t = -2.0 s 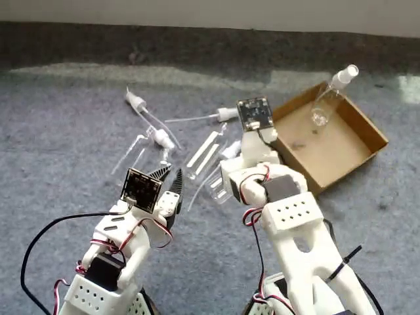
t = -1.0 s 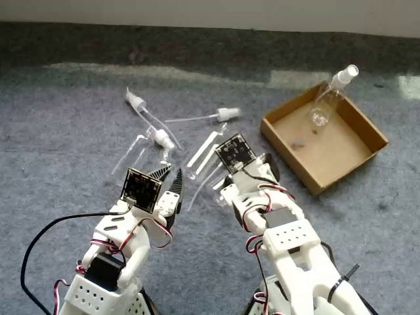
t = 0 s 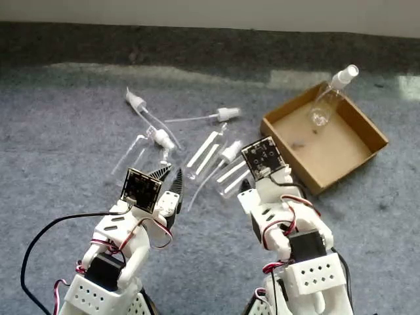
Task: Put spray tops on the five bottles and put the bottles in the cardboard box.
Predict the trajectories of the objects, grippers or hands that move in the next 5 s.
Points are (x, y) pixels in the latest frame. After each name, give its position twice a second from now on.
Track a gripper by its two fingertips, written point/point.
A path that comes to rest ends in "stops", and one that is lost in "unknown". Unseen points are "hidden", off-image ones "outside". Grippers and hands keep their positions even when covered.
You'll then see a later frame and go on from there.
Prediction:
clear plastic bottle: (243, 172) (243, 172) (243, 172) (246, 172) (247, 177) (245, 182) (241, 186) stops
right gripper: (245, 179)/(279, 159) (225, 163)/(257, 147) (219, 170)/(249, 152) (226, 168)/(254, 156) (233, 180)/(254, 162) (239, 181)/(257, 164) (249, 175)/(267, 163) (253, 176)/(274, 163) (253, 163)/(278, 154) (235, 167)/(263, 159) (229, 169)/(258, 160)

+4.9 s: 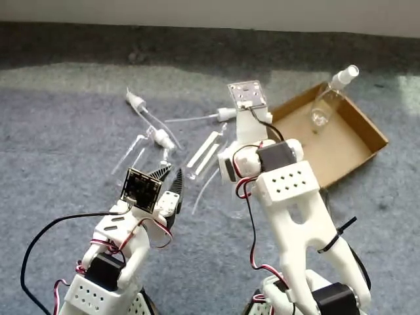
clear plastic bottle: (241, 186) (241, 186) (244, 186) (247, 188) hidden (268, 164) (266, 169) (264, 173) hidden (270, 181) (275, 180)
left gripper: (171, 165)/(180, 168) (171, 165)/(180, 168) (171, 165)/(180, 168) (171, 165)/(180, 168) (171, 165)/(180, 168) (178, 169)/(187, 173) (184, 172)/(192, 176) (184, 172)/(192, 176) (185, 171)/(193, 176) (176, 172)/(184, 177) (163, 166)/(169, 171)
right gripper: (230, 168)/(259, 159) (228, 172)/(258, 164) (229, 177)/(258, 170) (236, 182)/(259, 177) (239, 174)/(263, 164) (246, 176)/(271, 163) (247, 187)/(274, 173) (243, 194)/(273, 179) (243, 191)/(274, 179) (249, 185)/(279, 176) (256, 182)/(287, 175)

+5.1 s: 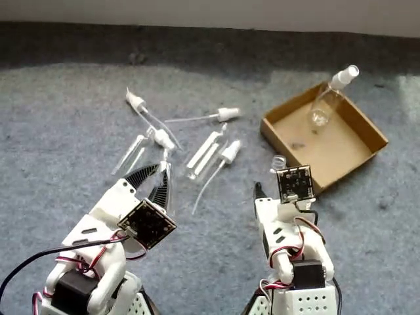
clear plastic bottle: (277, 179) (278, 182) (285, 182) (285, 182) (285, 182) (285, 182) (285, 182) (285, 182) (283, 183) (276, 183) (269, 184)
clear plastic bottle: (206, 153) (206, 153) hidden hidden hidden hidden hidden hidden hidden hidden (200, 145)
left gripper: (159, 164)/(166, 169) (190, 160)/(197, 167) (209, 150)/(217, 162) (217, 145)/(232, 162) (218, 143)/(237, 161) (217, 143)/(237, 161) (218, 144)/(236, 161) (219, 146)/(235, 161) (219, 145)/(234, 159) (219, 138)/(234, 153) (219, 132)/(234, 146)
right gripper: (257, 182)/(289, 175) (259, 184)/(290, 177) (266, 184)/(298, 178) (266, 184)/(298, 178) (266, 184)/(298, 178) (266, 184)/(298, 178) (266, 184)/(298, 178) (266, 184)/(298, 178) (264, 184)/(295, 178) (257, 185)/(288, 177) (250, 187)/(281, 177)

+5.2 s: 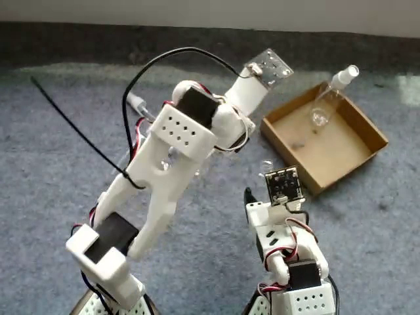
clear plastic bottle: (266, 184) (226, 185) (216, 180) (214, 177) (215, 179) (215, 179) (215, 179) (215, 179) (216, 181) (219, 181) (222, 180)
white spray top with tube: hidden (182, 156) (188, 141) (197, 120) (206, 101) (210, 93) (208, 89) (217, 112) (219, 136) (218, 150) (217, 158)
left gripper: (219, 130)/(234, 144) (204, 120)/(221, 134) (198, 106)/(219, 122) (196, 88)/(222, 103) (201, 73)/(229, 85) (204, 69)/(233, 79) (199, 64)/(229, 74) (211, 92)/(235, 103) (214, 119)/(235, 130) (211, 134)/(232, 145) (208, 142)/(229, 153)
right gripper: (247, 187)/(278, 177) (209, 187)/(238, 170) (198, 181)/(226, 161) (196, 177)/(224, 157) (196, 179)/(224, 158) (196, 179)/(224, 158) (196, 179)/(224, 158) (196, 179)/(224, 159) (199, 183)/(228, 164) (204, 185)/(231, 163) (207, 185)/(232, 161)

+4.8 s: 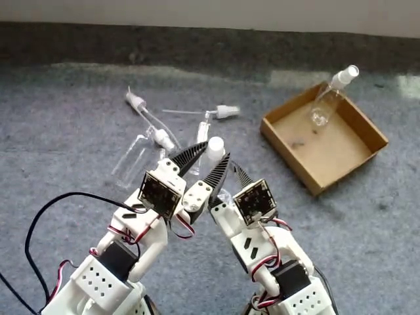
clear plastic bottle: (220, 181) (223, 179) (224, 179) (225, 179) (226, 180) (230, 177) (232, 175) (233, 167) (233, 156) (234, 144) (221, 150)
white spray top with tube: (217, 157) (217, 159) (217, 159) (215, 161) (218, 163) (225, 159) (229, 155) (234, 145) (239, 130) (244, 116) (236, 125)
left gripper: (209, 141)/(230, 153) (207, 143)/(229, 154) (205, 144)/(228, 155) (203, 146)/(226, 156) (205, 150)/(228, 159) (206, 152)/(232, 163) (194, 158)/(215, 169) (194, 176)/(204, 182) (208, 189)/(216, 195) (221, 202)/(228, 208) (216, 184)/(224, 195)
right gripper: (206, 186)/(232, 161) (208, 185)/(233, 159) (209, 184)/(233, 157) (209, 184)/(232, 158) (209, 185)/(233, 159) (214, 181)/(242, 158) (216, 177)/(245, 157) (215, 166)/(248, 151) (215, 152)/(252, 138) (215, 138)/(256, 126) (205, 146)/(246, 134)

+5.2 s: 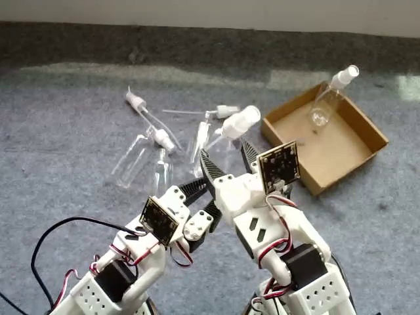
clear plastic bottle: (216, 152) (232, 153) (311, 138) (307, 127) (304, 117) (301, 108) (298, 102) (297, 105) hidden hidden hidden
white spray top with tube: (233, 129) (252, 142) (328, 125) hidden hidden hidden hidden hidden hidden hidden hidden
left gripper: (213, 177)/(222, 190) (211, 177)/(220, 184) (211, 180)/(219, 184) (200, 175)/(208, 179) (189, 170)/(197, 173) (184, 168)/(193, 171) stops
right gripper: (201, 150)/(241, 137) (221, 152)/(261, 143) (301, 130)/(335, 132) (296, 122)/(328, 123) (291, 114)/(320, 113) (286, 104)/(314, 104) (281, 98)/(309, 97) (278, 105)/(308, 102) (278, 106)/(312, 101) (279, 107)/(317, 101) (280, 107)/(320, 101)

